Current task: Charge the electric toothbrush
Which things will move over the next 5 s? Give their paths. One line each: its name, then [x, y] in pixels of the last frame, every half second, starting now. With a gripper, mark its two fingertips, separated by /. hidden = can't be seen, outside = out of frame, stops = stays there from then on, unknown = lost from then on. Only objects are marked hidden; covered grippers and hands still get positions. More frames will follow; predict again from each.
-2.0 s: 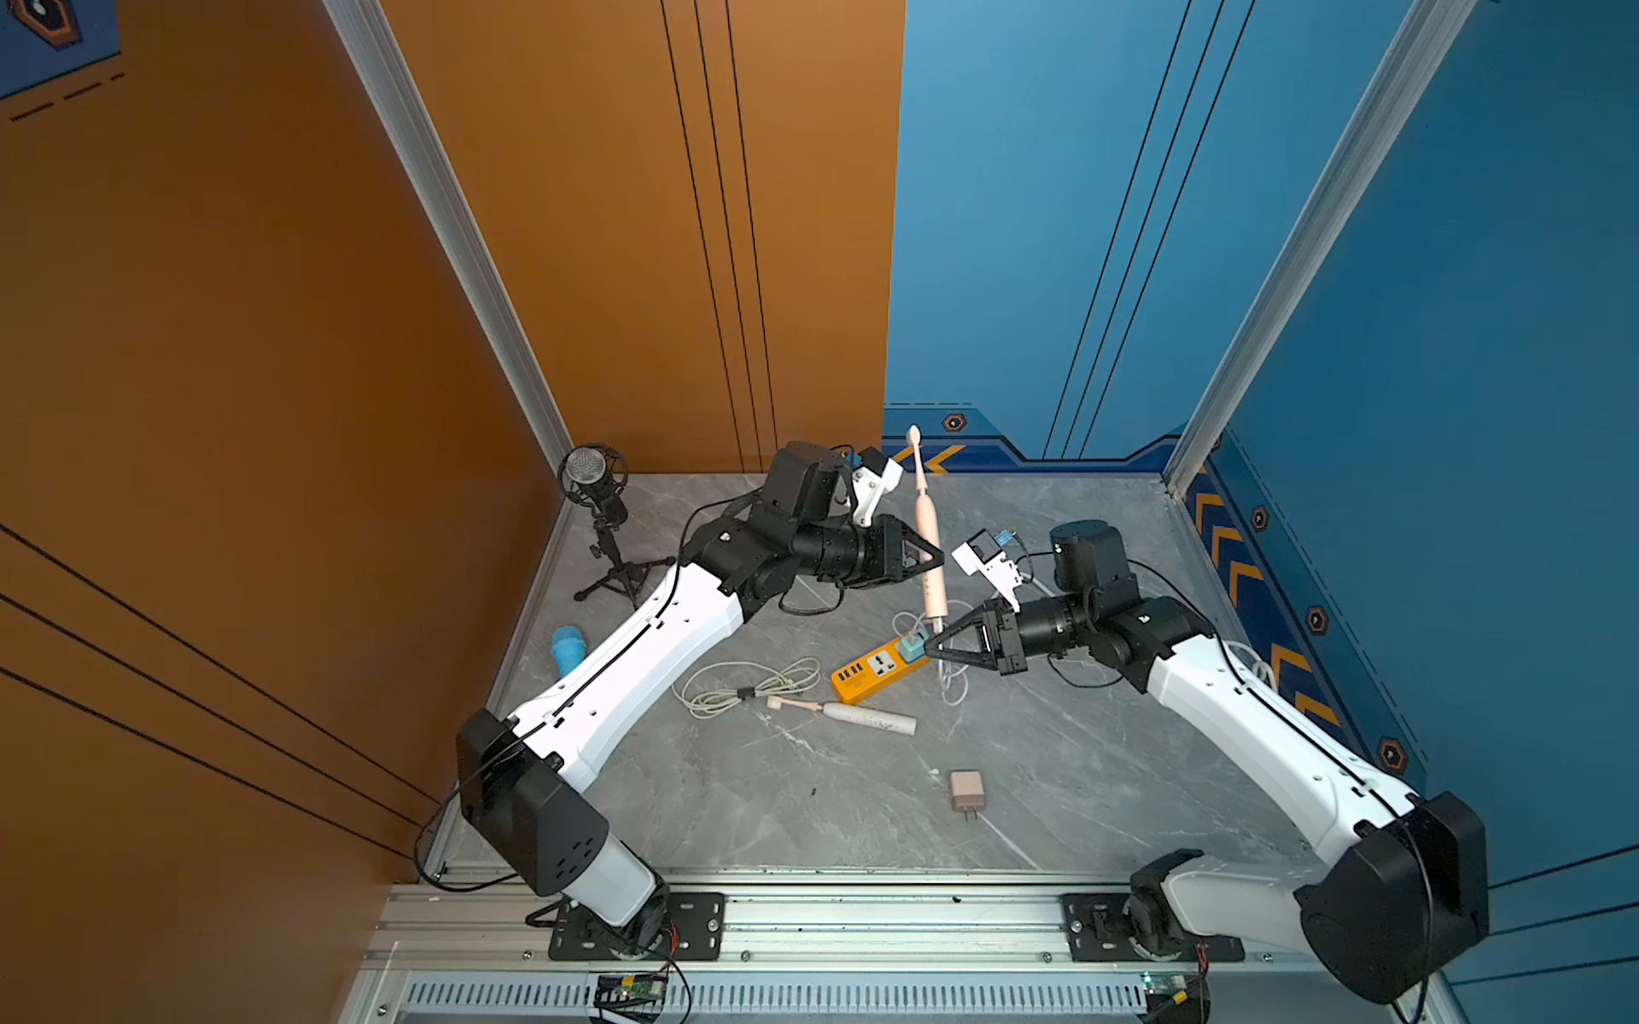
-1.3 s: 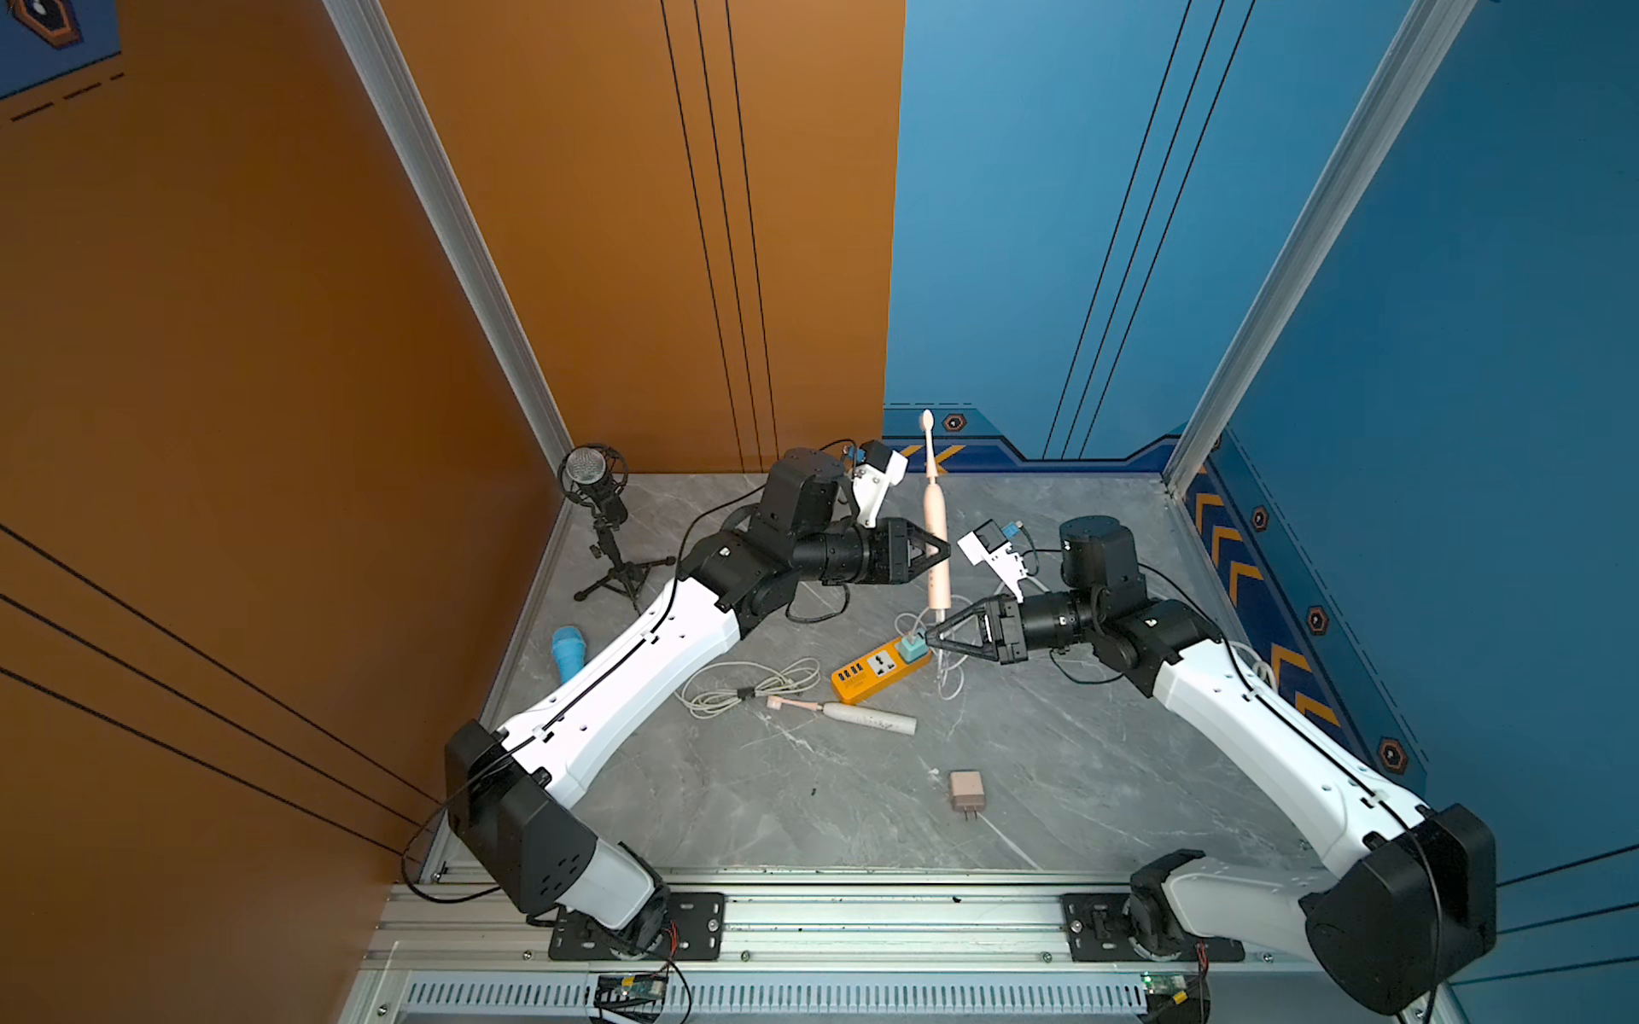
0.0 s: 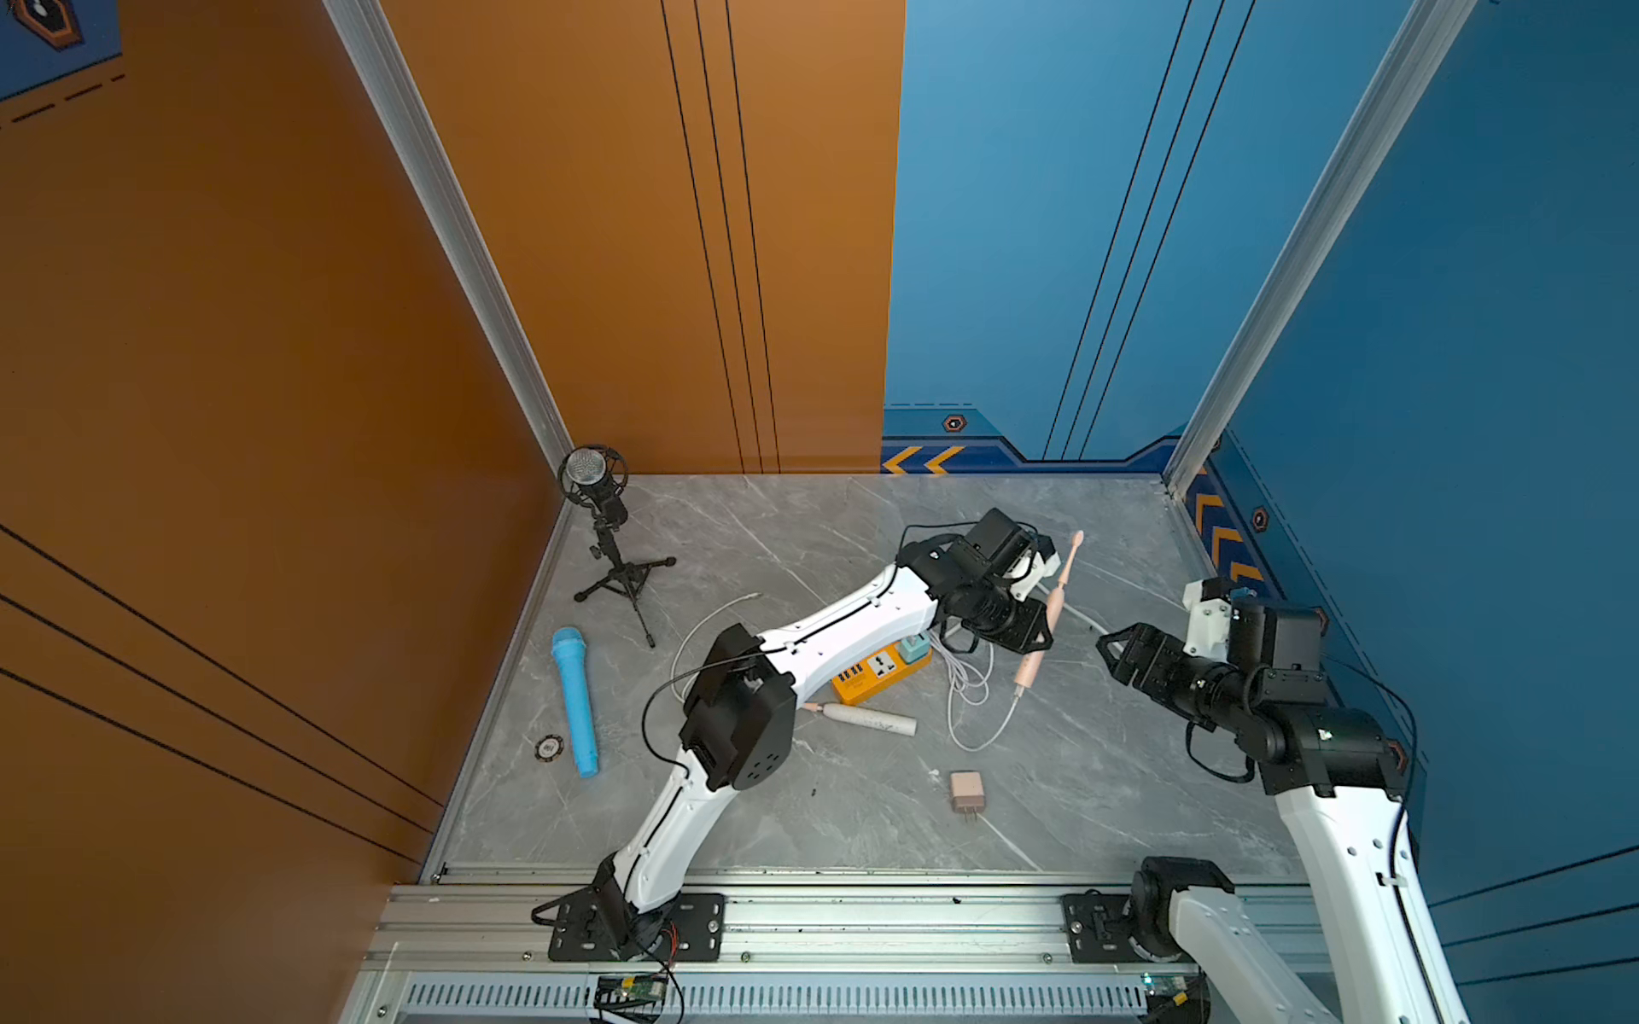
pink electric toothbrush: [1050, 612] [1056, 677] [1058, 691] stops
pink charger adapter: [966, 791] [966, 791] [966, 791] [966, 791] [966, 793] [966, 796] hidden hidden [937, 680] stops
left gripper: [1047, 645]/[1055, 632] [1046, 702]/[1058, 689] [1033, 715]/[1050, 697] [1000, 748]/[1024, 732] [959, 804]/[989, 803] [952, 802]/[979, 802] [941, 783]/[966, 774] [933, 754]/[953, 738] [936, 701]/[941, 680] [934, 694]/[930, 673] [910, 697]/[902, 675]
right gripper: [1101, 655]/[1099, 640] [1109, 677]/[1106, 662] [1108, 684]/[1105, 669] [1094, 707]/[1093, 692] [1066, 740]/[1071, 726] [1054, 731]/[1058, 715] [1029, 719]/[1029, 704] [998, 707]/[995, 692] [946, 695]/[944, 679] [915, 690]/[916, 670] [909, 679]/[912, 661]

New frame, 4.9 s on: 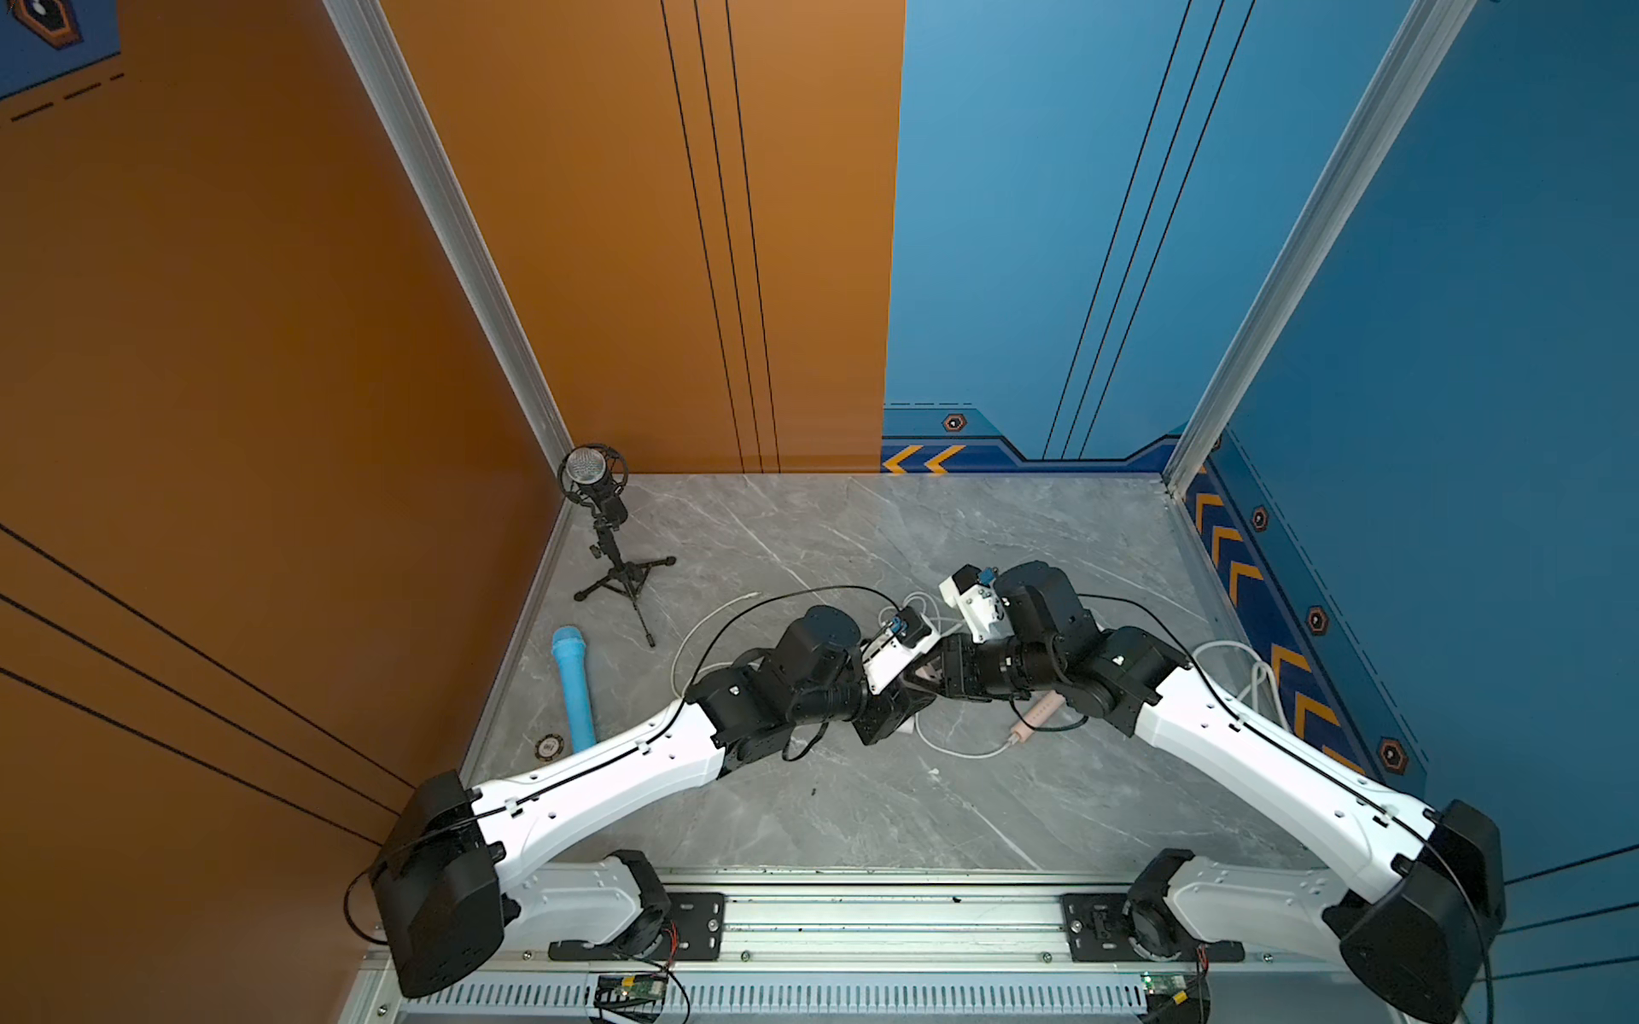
left gripper: [930, 694]/[919, 671] [834, 704]/[834, 685] [793, 688]/[789, 669] stops
right gripper: [909, 684]/[912, 666] [904, 667]/[911, 650] [877, 679]/[893, 667] stops

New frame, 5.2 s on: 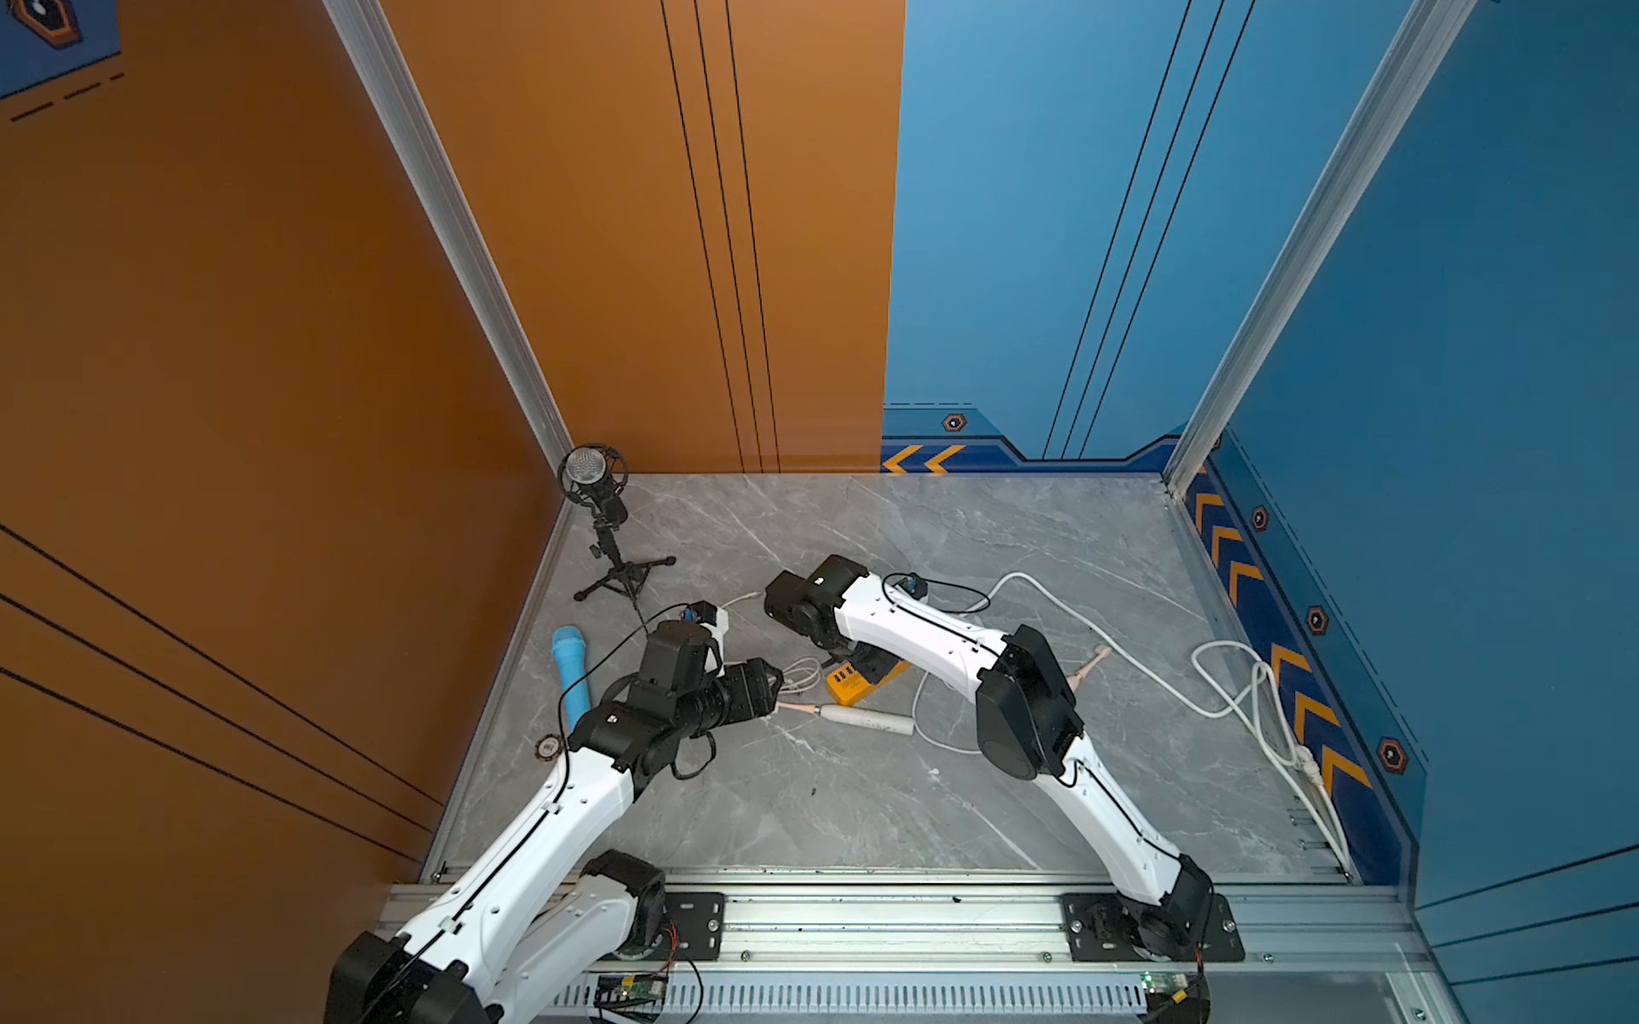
orange power strip: [873, 663] [910, 650] [932, 643] stops
bundled white USB cable: [743, 681] [743, 681] [743, 681] [743, 681] [743, 681] [743, 681] [743, 681] [743, 681] [742, 674] [744, 648] [762, 607]
thin white charging cable: [948, 686] [959, 667] [966, 655] stops
left gripper: [784, 686]/[779, 668] [806, 697]/[803, 679] [819, 701]/[817, 684] [819, 695]/[816, 677] [806, 681]/[801, 662] [750, 682]/[745, 659] [736, 686]/[729, 665] [727, 689]/[720, 668] [727, 686]/[721, 665] [728, 675]/[723, 654] [743, 660]/[738, 639]
right gripper: [866, 676]/[886, 663] [902, 657]/[923, 647] [925, 648]/[945, 640] [925, 652]/[950, 643] [902, 650]/[932, 648] [828, 664]/[850, 666] [791, 683]/[813, 693] [766, 691]/[788, 706] [763, 681]/[783, 695] [767, 662]/[784, 676] [787, 634]/[798, 645]

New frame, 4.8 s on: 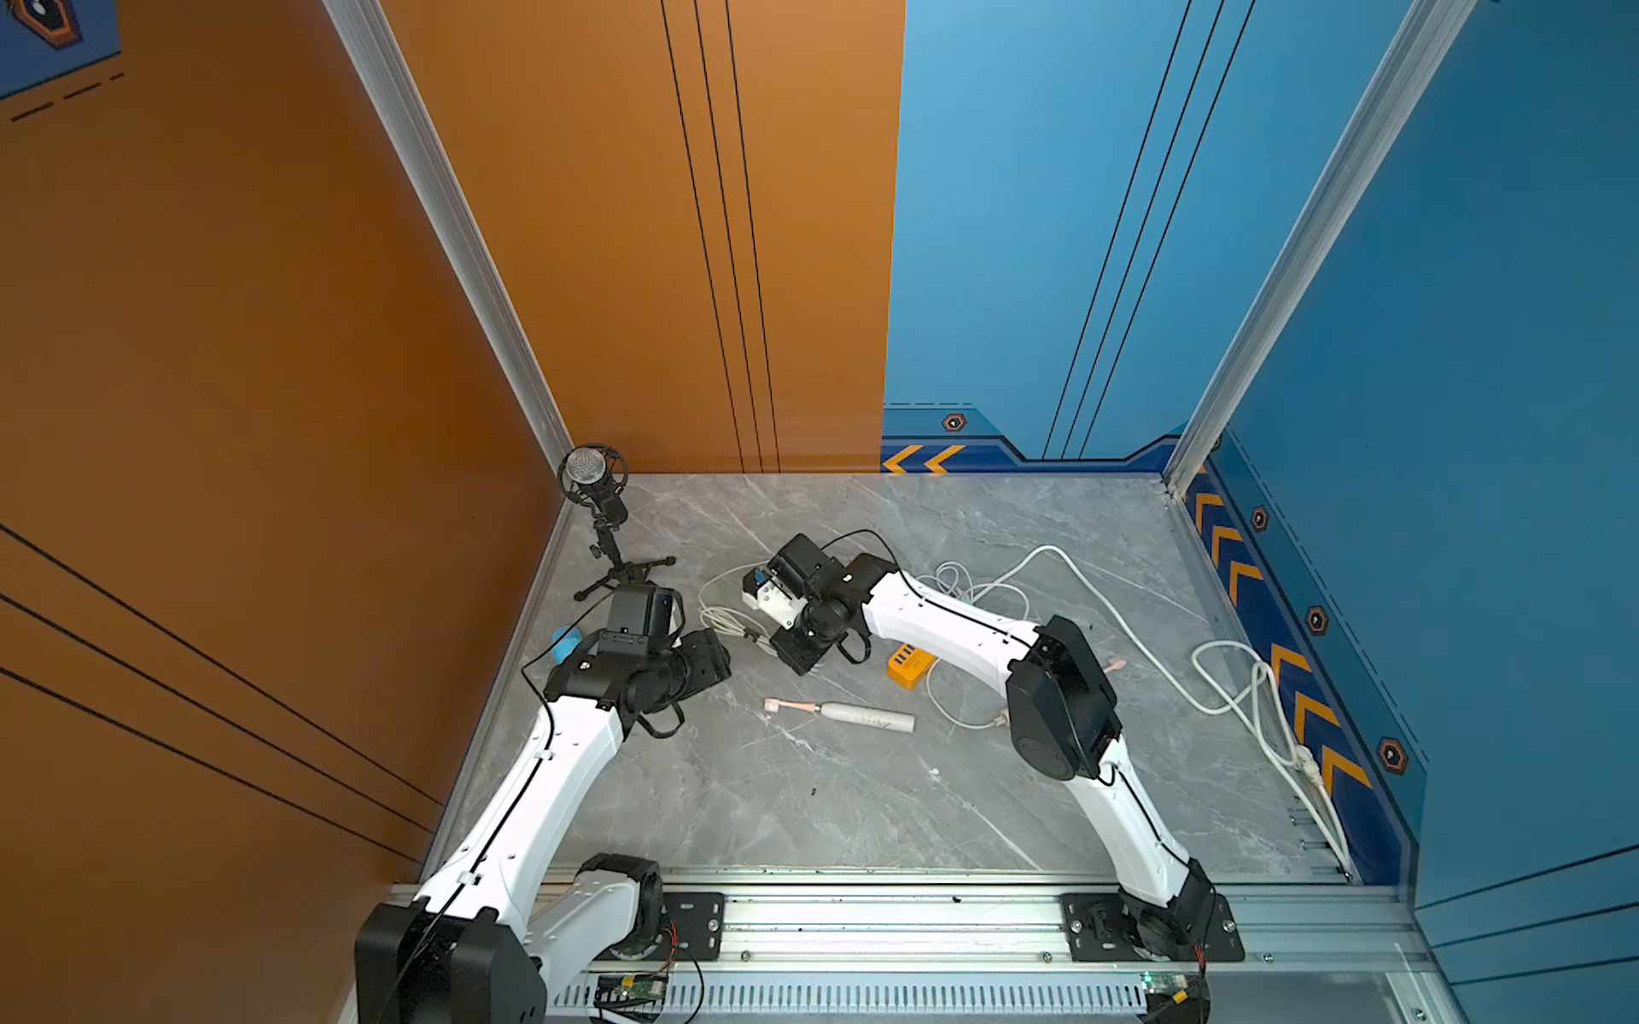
bundled white USB cable: [750, 625] [772, 603] [782, 604] [785, 605] [790, 606] [796, 601] [804, 598] stops
left gripper: [730, 666]/[725, 645] [767, 655]/[761, 636] [790, 627]/[783, 611] [786, 588]/[779, 574] [779, 584]/[774, 570] [780, 576]/[774, 560] [789, 569]/[784, 552] [798, 571]/[793, 553] [804, 576]/[799, 560] [800, 589]/[797, 576] [792, 594]/[790, 579]
right gripper: [773, 645]/[789, 660] [791, 628]/[800, 637] [788, 623]/[795, 630] [783, 623]/[789, 630] [784, 626]/[792, 634] [800, 625]/[807, 634] [815, 613]/[823, 624] [818, 600]/[827, 611] [835, 587]/[844, 600] [858, 556]/[863, 568] [845, 555]/[852, 566]

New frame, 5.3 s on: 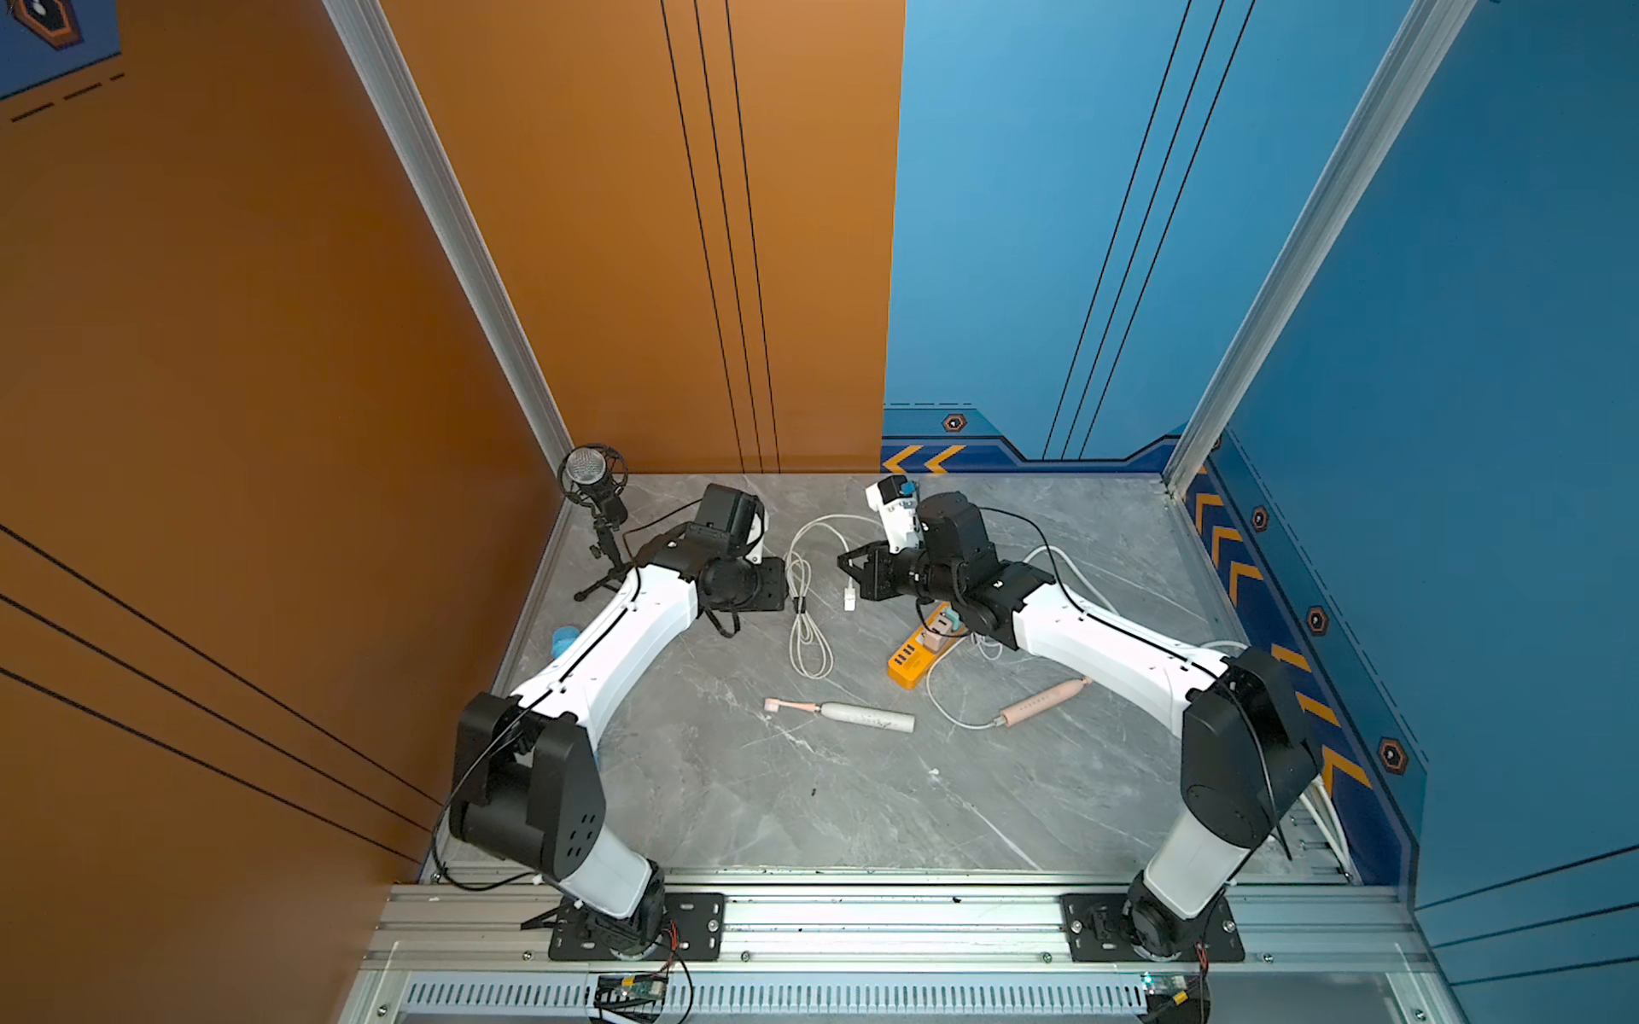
bundled white USB cable: [812, 604] [809, 630] [814, 630] [827, 625] [832, 622] [832, 622] [830, 633] [830, 641] [832, 641] [847, 637] [868, 632]
left gripper: [789, 596]/[786, 579] [827, 625]/[822, 607] [843, 622]/[837, 607] [876, 643]/[871, 630] [878, 635]/[871, 622] [873, 635]/[868, 622] [875, 620]/[868, 607] [866, 586]/[860, 573] [879, 570]/[876, 560] [896, 565]/[894, 555] [909, 563]/[907, 553]
right gripper: [837, 558]/[845, 568] [840, 568]/[848, 579] [853, 566]/[860, 576] [876, 556]/[886, 568] [878, 561]/[889, 573] [876, 566]/[886, 579] [884, 553]/[890, 574] [884, 559]/[891, 573] [873, 542]/[887, 563] [884, 533]/[898, 554] [907, 535]/[917, 550]

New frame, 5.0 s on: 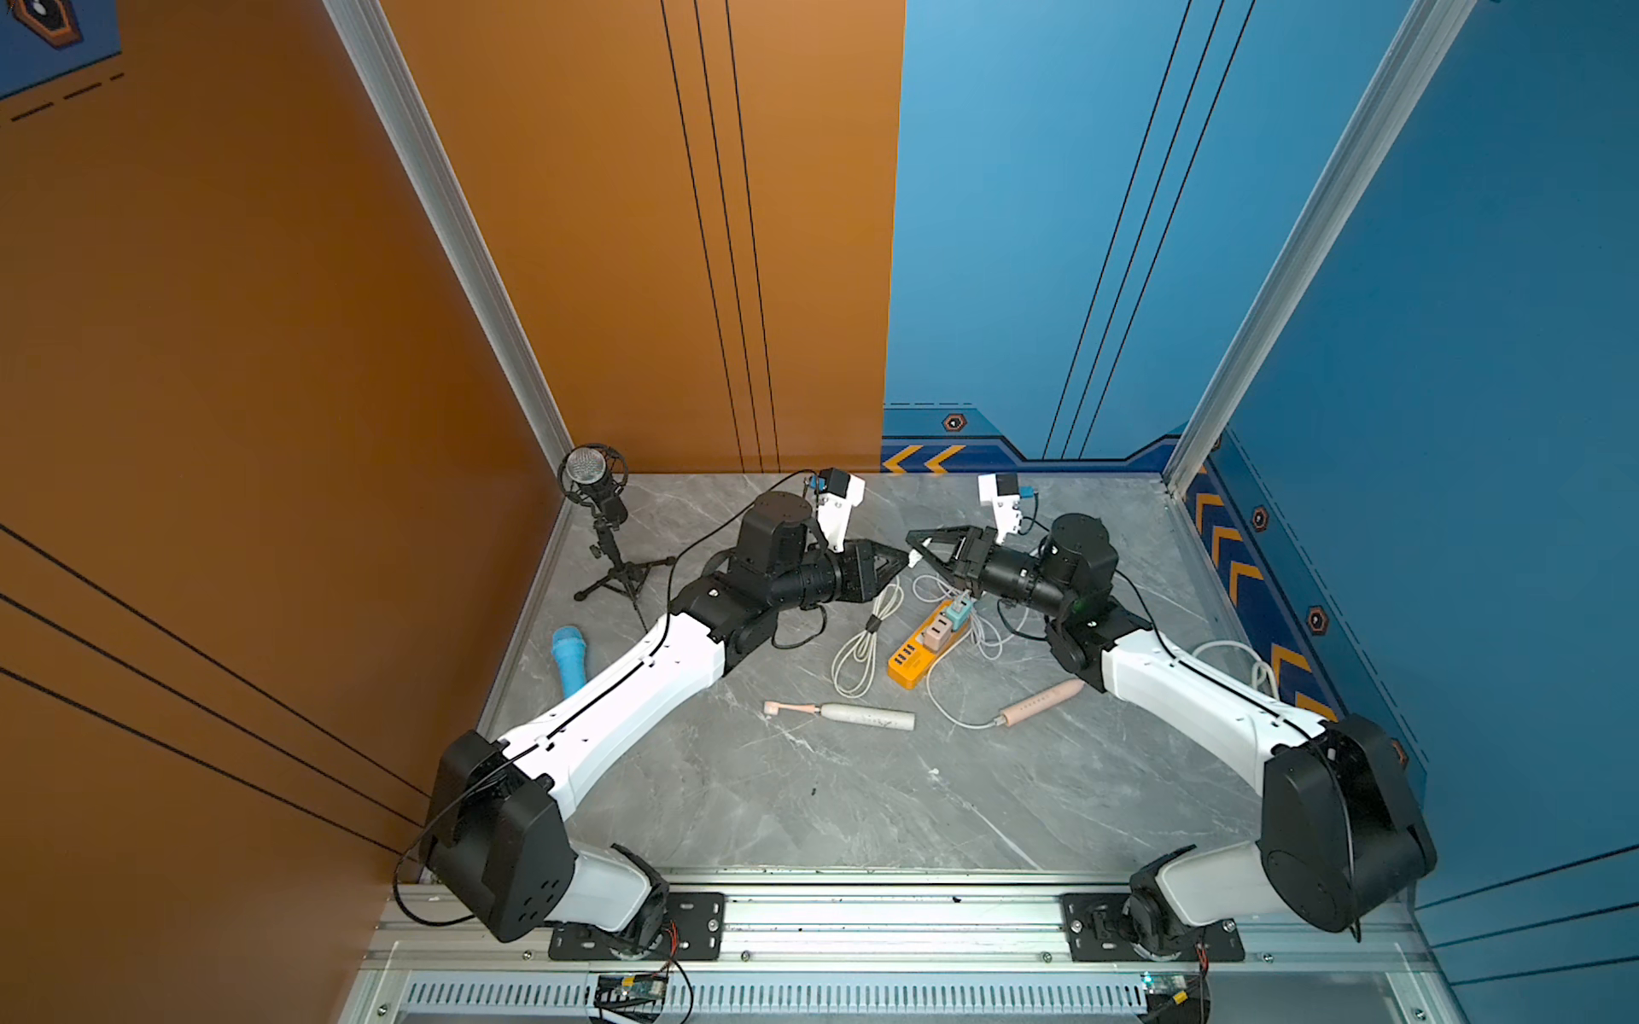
bundled white USB cable: [868, 632] [887, 621] [894, 617] [901, 611] [901, 609] [901, 609] [902, 606] [907, 603] stops
left gripper: [909, 563]/[907, 553] [905, 598]/[901, 586] [906, 652]/[912, 636] [900, 675]/[914, 654] [897, 685]/[915, 662] [900, 690]/[918, 664] [905, 683]/[922, 657] [908, 679]/[924, 654] [912, 676]/[930, 650] stops
right gripper: [907, 535]/[917, 550] [927, 573]/[935, 581] [927, 608]/[934, 618] [922, 617]/[930, 628] [925, 609]/[933, 620] [928, 609]/[936, 619] [933, 606]/[941, 616] stops

